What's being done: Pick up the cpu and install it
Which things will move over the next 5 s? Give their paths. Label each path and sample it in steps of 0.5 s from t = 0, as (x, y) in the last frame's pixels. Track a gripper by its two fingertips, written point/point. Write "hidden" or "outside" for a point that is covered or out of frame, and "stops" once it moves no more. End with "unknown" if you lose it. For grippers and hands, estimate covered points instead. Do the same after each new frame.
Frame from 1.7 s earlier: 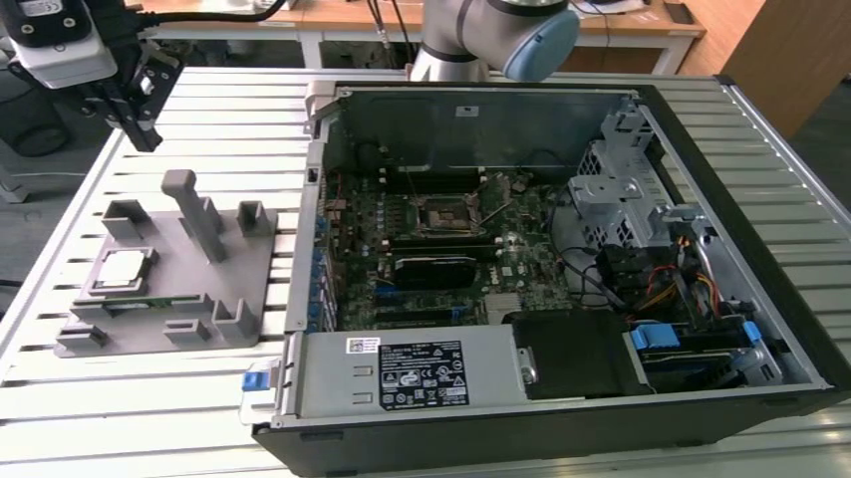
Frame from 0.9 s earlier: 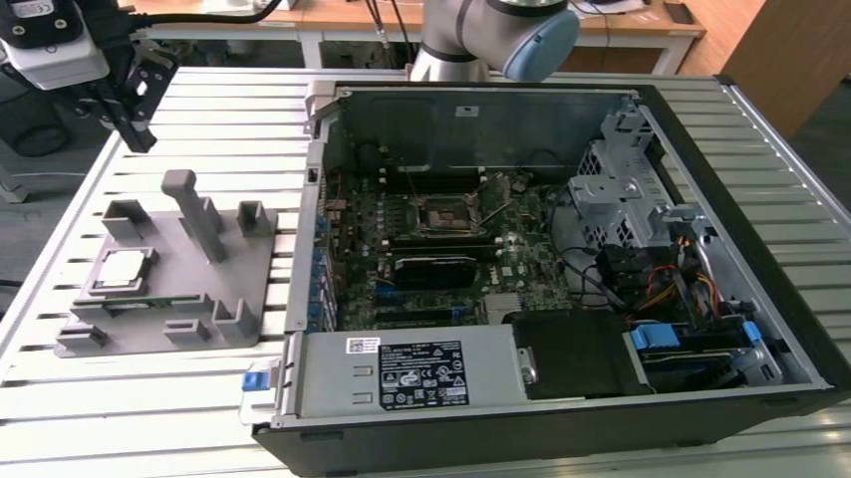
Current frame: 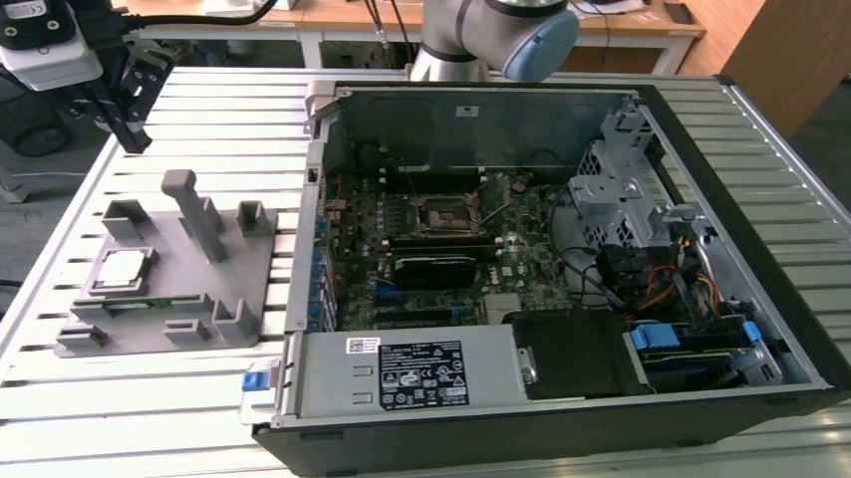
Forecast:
gripper: (143, 158)/(142, 158) (140, 158)/(139, 158) (137, 159)/(136, 159) (134, 159)/(133, 159) (130, 160)/(129, 160) (126, 160)/(125, 160) (121, 161)/(120, 161) (116, 161)/(115, 161) (110, 162)/(109, 162) (103, 163)/(102, 163) (94, 163)/(93, 163)

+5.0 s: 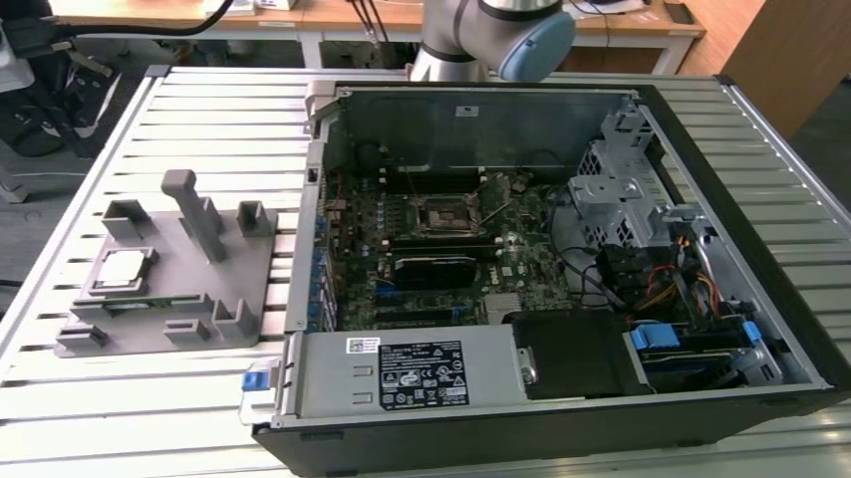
gripper: (94, 163)/(93, 163) (86, 164)/(85, 164) (79, 165)/(78, 165) (71, 166)/(70, 166) (62, 167)/(61, 167) (53, 168)/(52, 168) (46, 170)/(46, 169) (48, 173)/(47, 173) (51, 178)/(50, 178) (56, 182)/(49, 181) (65, 187)/(43, 186)

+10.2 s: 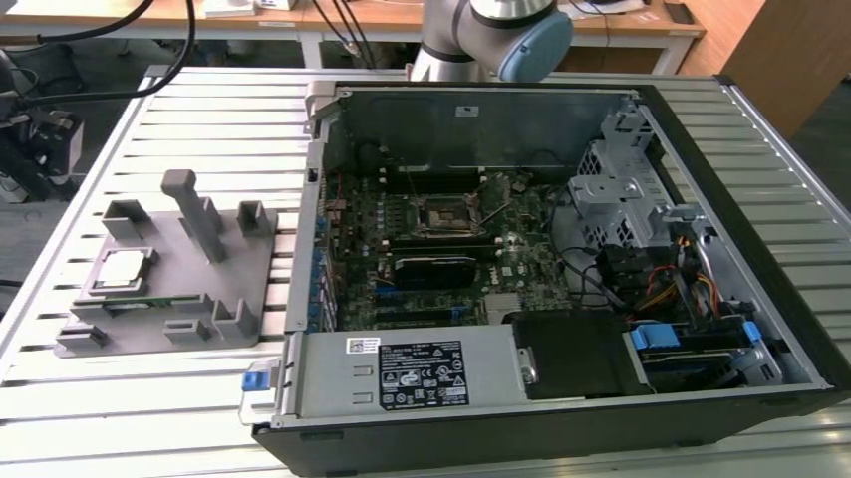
gripper: (72, 206)/(50, 206) (73, 208)/(50, 207) (73, 208)/(51, 208) (74, 210)/(51, 209) (75, 212)/(53, 211) (78, 215)/(56, 214) (82, 221)/(61, 221) (93, 225)/(71, 225) (96, 229)/(75, 229) (101, 232)/(72, 233) (112, 236)/(67, 238)

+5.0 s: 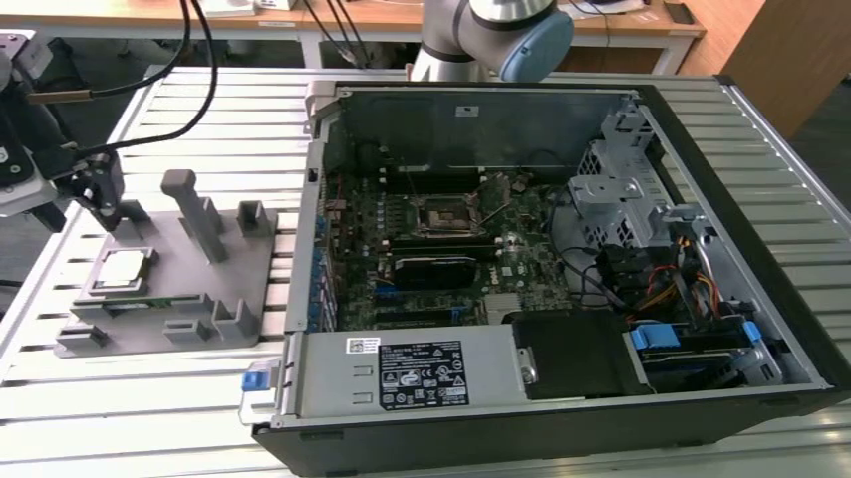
gripper: (112, 236)/(67, 238) (123, 239)/(62, 241) (130, 246)/(65, 247) (133, 250)/(68, 253) (137, 255)/(72, 257) (140, 259)/(76, 262) (143, 264)/(80, 267) (145, 267)/(83, 271) (147, 271)/(86, 275) (149, 274)/(88, 277) (147, 274)/(94, 277)

